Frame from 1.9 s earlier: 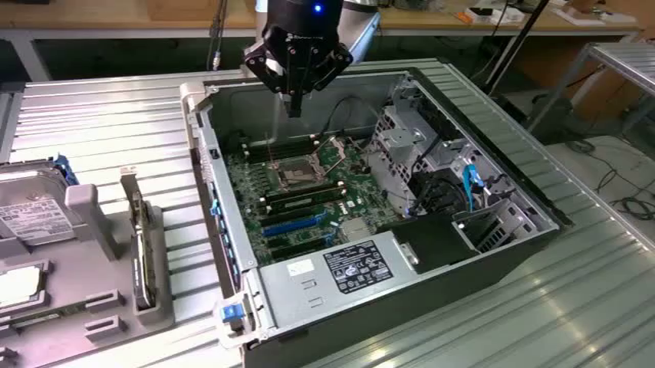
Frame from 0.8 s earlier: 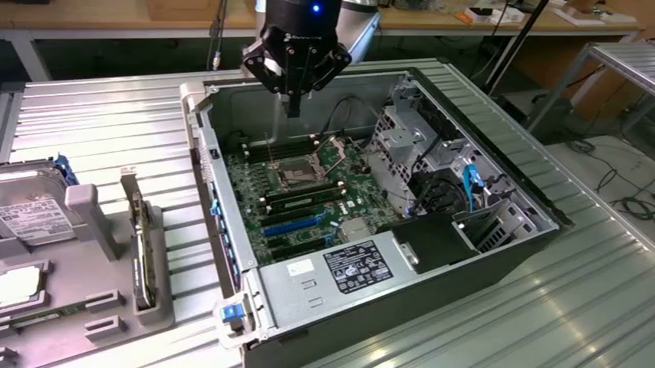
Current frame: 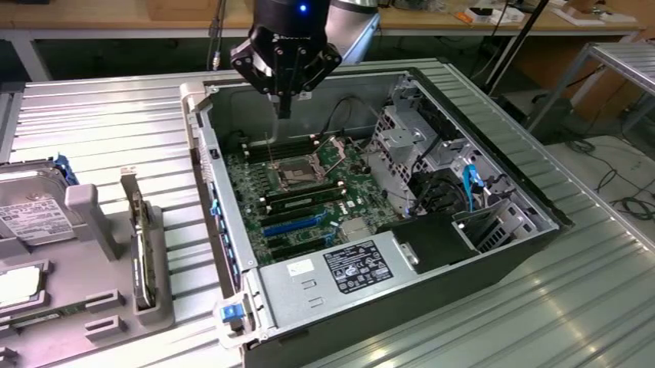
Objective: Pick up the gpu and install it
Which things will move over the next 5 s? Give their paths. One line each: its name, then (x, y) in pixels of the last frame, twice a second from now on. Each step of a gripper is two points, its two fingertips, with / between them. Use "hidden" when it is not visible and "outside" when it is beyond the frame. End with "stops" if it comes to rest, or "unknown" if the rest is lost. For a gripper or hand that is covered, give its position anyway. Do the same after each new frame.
gripper: (282, 113)/(281, 113) (278, 113)/(278, 113) (275, 114)/(275, 114) (272, 114)/(272, 114) (268, 114)/(267, 115) (263, 115)/(263, 115) (260, 115)/(259, 115) (256, 116)/(255, 116) (250, 117)/(250, 117) (246, 117)/(245, 117) (240, 118)/(239, 118)

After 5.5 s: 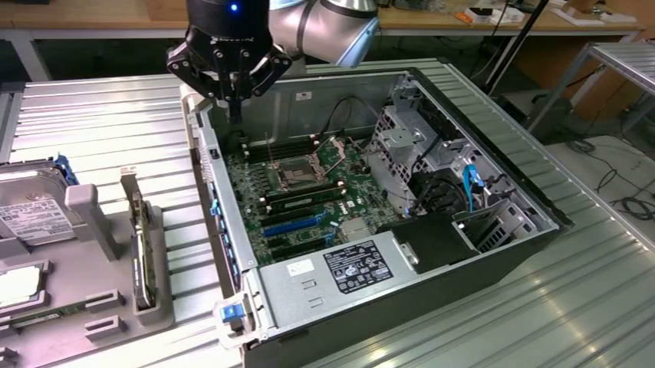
gripper: (234, 118)/(234, 118) (228, 119)/(227, 119) (219, 120)/(219, 120) (212, 121)/(211, 121) (206, 122)/(206, 122) (195, 123)/(194, 123) (190, 124)/(190, 124) (181, 125)/(180, 125) (174, 126)/(174, 126) (169, 126)/(168, 126) (163, 127)/(162, 127)

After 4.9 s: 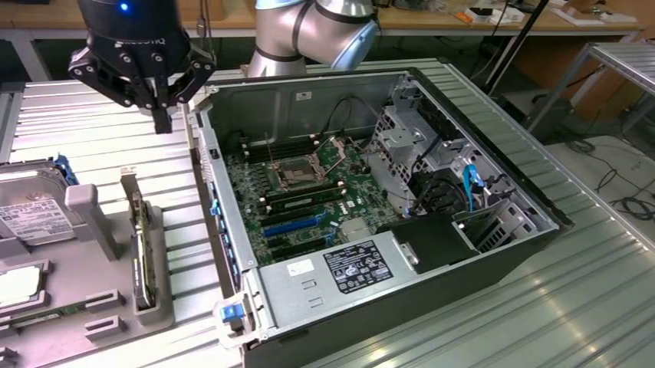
gripper: (164, 127)/(163, 127) (156, 128)/(156, 128) (149, 129)/(148, 129) (141, 130)/(140, 130) (130, 131)/(129, 131) (120, 133)/(119, 133) (111, 134)/(111, 134) (99, 136)/(99, 136) stops

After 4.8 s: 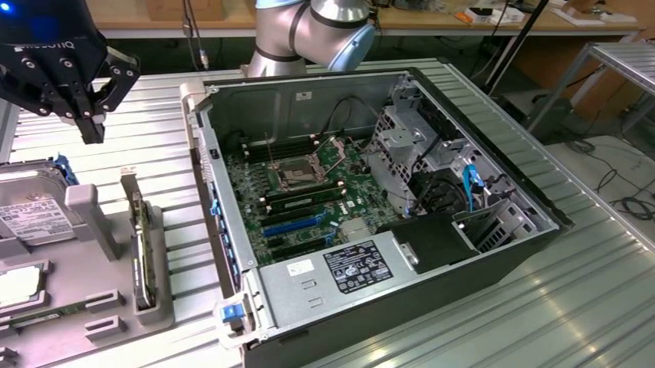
gripper: (95, 136)/(94, 136) (95, 137)/(94, 137) (95, 140)/(94, 140) (95, 145)/(94, 145) (95, 146)/(94, 146) (95, 146)/(94, 146) (109, 145)/(80, 148) stops

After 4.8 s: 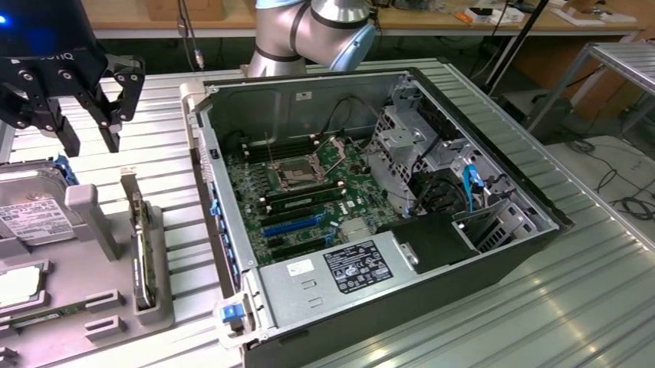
gripper: (112, 146)/(76, 149) (112, 147)/(76, 150) (112, 151)/(76, 155) (113, 156)/(76, 159) (113, 160)/(76, 164) (113, 165)/(76, 169) (113, 170)/(75, 174) (114, 177)/(75, 181) (114, 182)/(75, 187) (114, 187)/(75, 192) (115, 194)/(75, 200)

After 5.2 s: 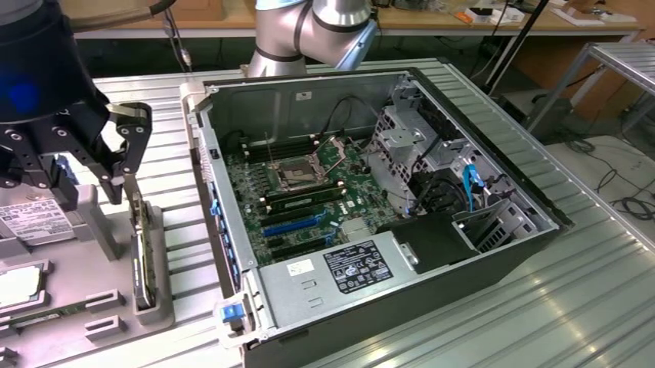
gripper: (115, 197)/(75, 203) (115, 200)/(74, 206) (115, 200)/(74, 206) (116, 202)/(76, 208) (125, 205)/(86, 211) (131, 206)/(93, 212) (135, 209)/(98, 215) (137, 213)/(100, 219) (138, 217)/(102, 223) (140, 219)/(103, 225) (141, 222)/(105, 228)

